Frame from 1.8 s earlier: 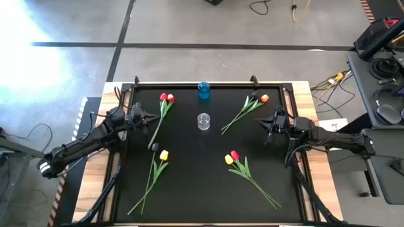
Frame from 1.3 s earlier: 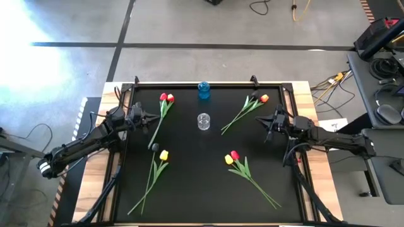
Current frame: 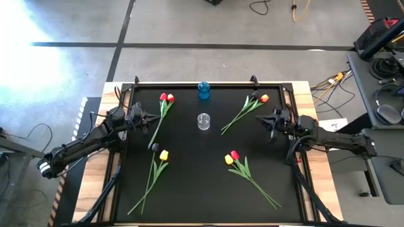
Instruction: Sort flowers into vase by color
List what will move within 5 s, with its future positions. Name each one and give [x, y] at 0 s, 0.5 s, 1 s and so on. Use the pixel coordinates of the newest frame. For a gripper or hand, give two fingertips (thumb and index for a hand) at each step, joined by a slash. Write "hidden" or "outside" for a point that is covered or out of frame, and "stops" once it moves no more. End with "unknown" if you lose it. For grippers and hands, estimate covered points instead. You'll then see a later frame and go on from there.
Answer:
yellow tulip: [246, 177] [246, 177] [246, 177] [246, 177] [246, 177] [246, 177] [235, 151] [221, 118] [207, 85] [203, 68] [201, 65]
right gripper: [256, 117]/[256, 116] [250, 141]/[250, 136] [240, 163]/[239, 156] [232, 171]/[235, 162] [230, 174]/[236, 166] [232, 173]/[234, 169] [224, 147]/[226, 144] [213, 115]/[215, 112] [203, 82]/[204, 80] [199, 63]/[200, 61] [196, 60]/[198, 58]

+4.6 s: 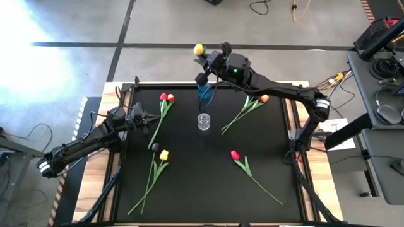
blue glass vase: [204, 90] [204, 90] [204, 90] [206, 90] [212, 89] [215, 88] stops
right gripper: [198, 59]/[199, 57] [196, 60]/[197, 59] [193, 64]/[194, 62] [195, 67]/[196, 65] [198, 67]/[199, 66] [198, 67]/[199, 66] [200, 67]/[201, 65] [202, 67]/[205, 64] [205, 72]/[211, 66] [214, 83]/[219, 76] [221, 93]/[223, 84]
human hand: outside outside [220, 224]/[224, 221] [221, 222]/[226, 217] [225, 222]/[230, 217] [223, 222]/[228, 218] [226, 223]/[231, 218] [234, 224]/[239, 220] outside outside outside

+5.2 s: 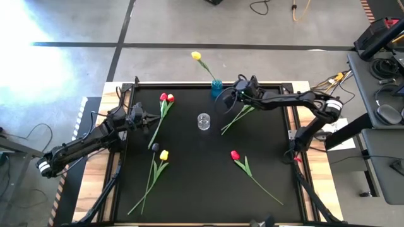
yellow tulip: [205, 68] [205, 68] [204, 68] [202, 67] [199, 66] [197, 64] stops
blue glass vase: [217, 89] [217, 89] [215, 89] [213, 89] [211, 89] [207, 89] stops
left gripper: [160, 117]/[160, 116] [160, 117]/[160, 116] [160, 117]/[160, 116] [160, 117]/[160, 116] [160, 117]/[160, 116] [160, 117]/[160, 116] [160, 117]/[160, 116] [160, 117]/[160, 116] [160, 117]/[160, 115] [155, 103]/[155, 102] [161, 108]/[161, 107]
right gripper: [223, 97]/[224, 87] [213, 95]/[215, 84] [211, 94]/[212, 84] [210, 93]/[210, 84] [208, 93]/[209, 84] [205, 93]/[207, 84] [212, 95]/[214, 86] [223, 99]/[224, 92] [232, 104]/[232, 102] [231, 102]/[231, 101] [231, 95]/[231, 94]

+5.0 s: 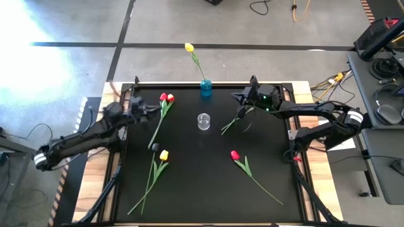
red tulip: [160, 116] [160, 116] [160, 116] [160, 116] [160, 116] [160, 117] [155, 112] [150, 107] [151, 109] [153, 111] [154, 112]
left gripper: [161, 108]/[161, 107] [164, 123]/[165, 118] [163, 126]/[170, 121] [163, 124]/[172, 119] [162, 124]/[171, 120] [164, 121]/[169, 119] [161, 116]/[164, 114] [157, 110]/[160, 108] [160, 112]/[166, 110] [162, 115]/[172, 111] [165, 115]/[174, 112]

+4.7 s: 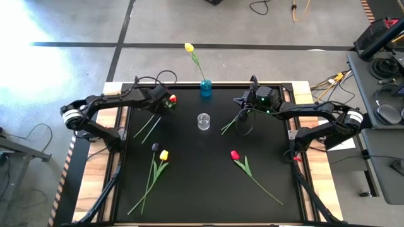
orange tulip: [162, 115] [163, 115] [167, 111] [183, 97] [192, 89] [193, 88] [195, 83] [201, 73] [209, 61] [209, 57] [208, 57]
left gripper: [163, 116]/[175, 112] [166, 115]/[173, 112] [170, 111]/[173, 109] [185, 99]/[185, 97] [193, 91]/[193, 90] [195, 90]/[195, 88] [195, 92]/[195, 86] [191, 95]/[192, 87] [186, 99]/[185, 90] stops
right gripper: [233, 100]/[233, 99] [232, 101]/[232, 100] [231, 102]/[231, 101] [223, 103]/[223, 100] [204, 97]/[205, 90] [195, 91]/[196, 85] [194, 84]/[195, 81] [199, 73]/[200, 71] [206, 60]/[206, 58] [206, 57]/[206, 55] [205, 56]/[206, 54]

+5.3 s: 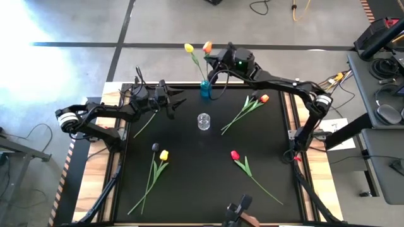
orange tulip: [207, 59] [206, 63] [207, 67] [208, 70] [209, 74] [209, 74] [209, 74] [210, 74] [214, 73] stops
right gripper: [204, 59]/[205, 57] [203, 61]/[203, 59] [204, 66]/[205, 63] [205, 70]/[207, 67] [205, 73]/[211, 66] [205, 71]/[213, 64] [205, 69]/[213, 62] [206, 68]/[215, 62] [214, 67]/[222, 60] stops
human hand: [239, 219]/[242, 214] [234, 217]/[238, 211] [236, 216]/[239, 209] [237, 215]/[241, 208] [239, 215]/[243, 208] [240, 214]/[244, 207] [238, 211]/[243, 204] [241, 211]/[246, 204] [254, 216]/[259, 209] [258, 218]/[263, 212] [254, 216]/[259, 210]

